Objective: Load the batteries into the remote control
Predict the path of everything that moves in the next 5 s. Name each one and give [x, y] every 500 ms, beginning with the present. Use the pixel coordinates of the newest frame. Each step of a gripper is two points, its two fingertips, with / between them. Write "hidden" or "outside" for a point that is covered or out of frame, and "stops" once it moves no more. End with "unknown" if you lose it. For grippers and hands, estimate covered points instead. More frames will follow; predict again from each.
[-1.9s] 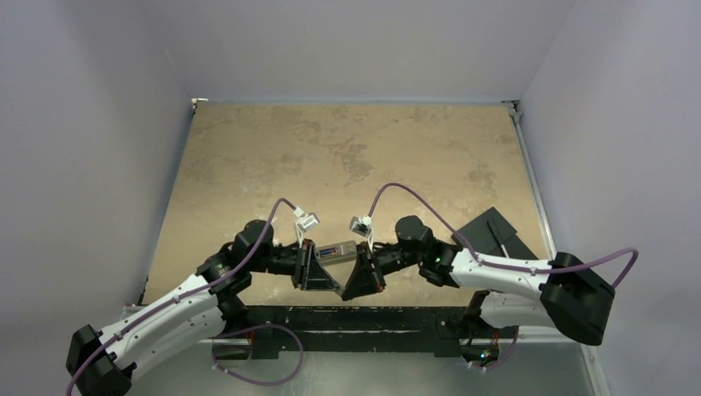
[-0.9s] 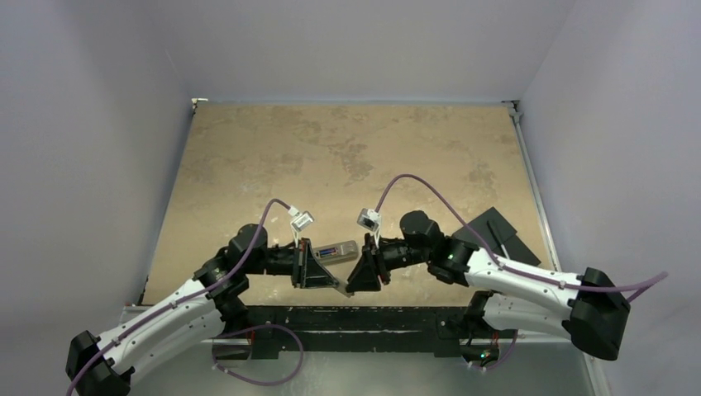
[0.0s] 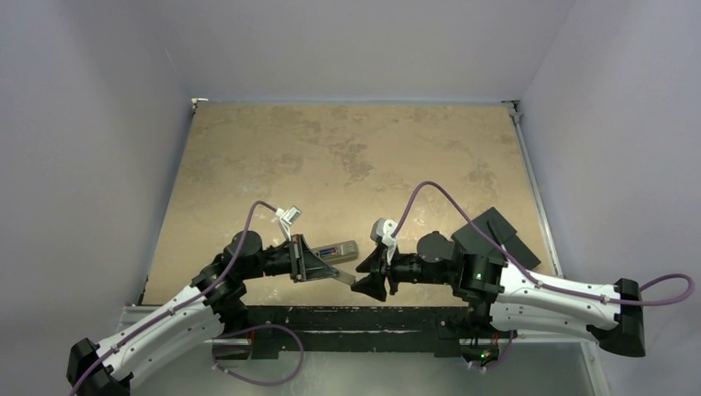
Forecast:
grey battery cover: [344, 277] [345, 277] [345, 278] [345, 279] [346, 280] [347, 280] [349, 283] [350, 286] stops
robot's left gripper: [338, 272]/[338, 272] [338, 271]/[338, 271] [338, 272]/[338, 272] [338, 274]/[338, 274] [339, 274]/[339, 274] [337, 277]/[341, 276] [329, 264]/[338, 263] [319, 249]/[332, 249] [316, 241]/[329, 241] [317, 241]/[321, 240] [318, 246]/[318, 246]
robot's right gripper: [351, 288]/[356, 271] [350, 296]/[354, 276] [349, 292]/[355, 272] [348, 288]/[353, 272] [349, 285]/[351, 276] [349, 286]/[352, 277] [352, 291]/[355, 283] [352, 294]/[357, 287] stops

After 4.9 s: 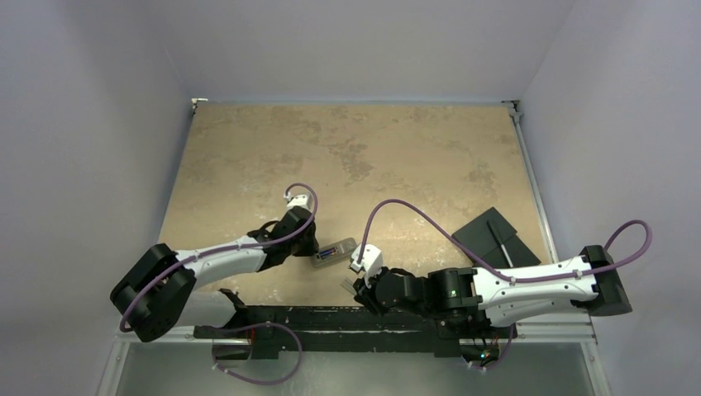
grey battery cover: [352, 289] [352, 289] [354, 288] [358, 284] hidden hidden hidden hidden [347, 267] stops
robot's left gripper: [318, 245]/[318, 245] [323, 252]/[323, 252] [329, 264]/[329, 264] [330, 277]/[330, 277] [339, 279]/[339, 279] [346, 280]/[346, 280] [327, 280]/[327, 280] [317, 281]/[317, 281] stops
robot's right gripper: [355, 297]/[360, 289] [356, 297]/[360, 290] [358, 297]/[363, 290] [360, 290]/[365, 284] [359, 283]/[365, 277] [358, 277]/[364, 271] [358, 273]/[363, 268] [350, 268]/[355, 263] stops

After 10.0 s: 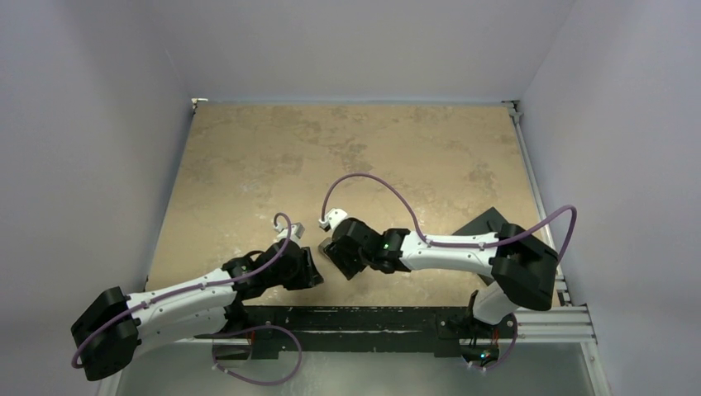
robot's left gripper: [314, 280]/[322, 279] [313, 280]/[321, 279] [312, 280]/[320, 279] [312, 280]/[320, 279] [314, 280]/[322, 278] [325, 277]/[334, 276] [331, 271]/[339, 268] [337, 266]/[339, 265] [339, 262]/[339, 262] stops
robot's right gripper: [341, 267]/[355, 252] [336, 271]/[353, 254] [338, 272]/[354, 255] [340, 271]/[352, 259] [345, 274]/[357, 262] [350, 277]/[362, 265] [354, 274]/[364, 264] [352, 273]/[359, 265] [348, 279]/[350, 271] [349, 282]/[349, 275] [348, 282]/[348, 277]

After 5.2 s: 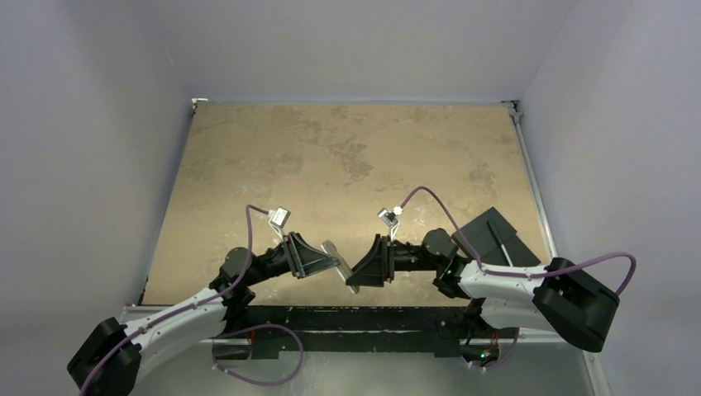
grey and white remote control: [341, 267] [341, 267] [342, 264] [343, 260] [344, 255] [344, 254] [345, 256] [349, 251] [351, 247] stops
grey battery cover: [347, 275] [348, 275] [349, 272] [350, 268] [350, 263] [350, 260] hidden hidden hidden hidden hidden
robot's left gripper: [339, 260]/[338, 260] [339, 259]/[339, 260] [340, 258]/[340, 259] [341, 255]/[342, 256] [340, 251]/[346, 251] [337, 246]/[348, 246] [344, 247]/[357, 250] [347, 241]/[360, 245] [349, 239]/[362, 243] [351, 240]/[364, 243] [348, 238]/[368, 243]
robot's right gripper: [348, 282]/[348, 277] [349, 282]/[348, 277] [350, 282]/[351, 274] [352, 285]/[355, 272] [353, 272]/[364, 257] [362, 259]/[381, 247] [368, 256]/[389, 246] [372, 254]/[394, 244] stops

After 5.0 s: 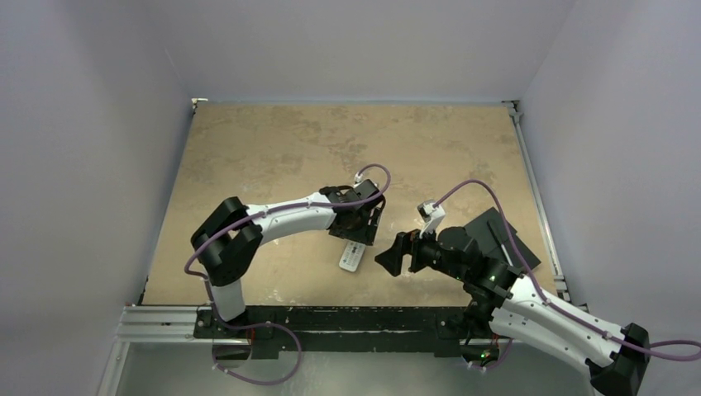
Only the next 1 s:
robot's left gripper: [348, 237]/[369, 243] [344, 224]/[373, 230] [328, 214]/[360, 218]
robot's right gripper: [376, 257]/[398, 247] [379, 255]/[402, 246] [384, 244]/[409, 237]

